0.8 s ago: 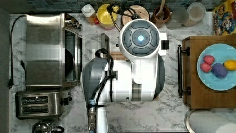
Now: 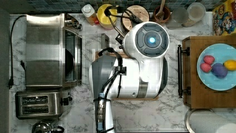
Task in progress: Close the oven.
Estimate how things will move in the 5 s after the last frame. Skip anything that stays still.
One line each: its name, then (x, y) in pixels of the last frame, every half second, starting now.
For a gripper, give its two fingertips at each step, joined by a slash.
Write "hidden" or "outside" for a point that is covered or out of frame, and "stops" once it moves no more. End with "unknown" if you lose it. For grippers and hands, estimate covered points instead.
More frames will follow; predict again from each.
glass toaster oven door: (94, 60) (94, 60) (94, 60) (94, 60) (94, 60) (94, 60) (94, 60) (94, 60) (94, 60) (92, 59) (89, 59)
gripper: (131, 49)/(127, 46) (132, 57)/(128, 56) (127, 63)/(124, 63) (125, 58)/(123, 58) (123, 57)/(121, 57) (120, 59)/(118, 59) (112, 59)/(110, 59) (111, 60)/(108, 59) (110, 61)/(108, 60) (108, 60)/(106, 60) (100, 59)/(97, 59)

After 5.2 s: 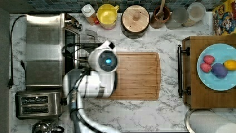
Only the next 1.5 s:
glass toaster oven door: (88, 59) (74, 58) (71, 58) (71, 58)
gripper: (92, 59)/(89, 59) (71, 64)/(68, 64) (66, 66)/(63, 66) (62, 68)/(58, 68)

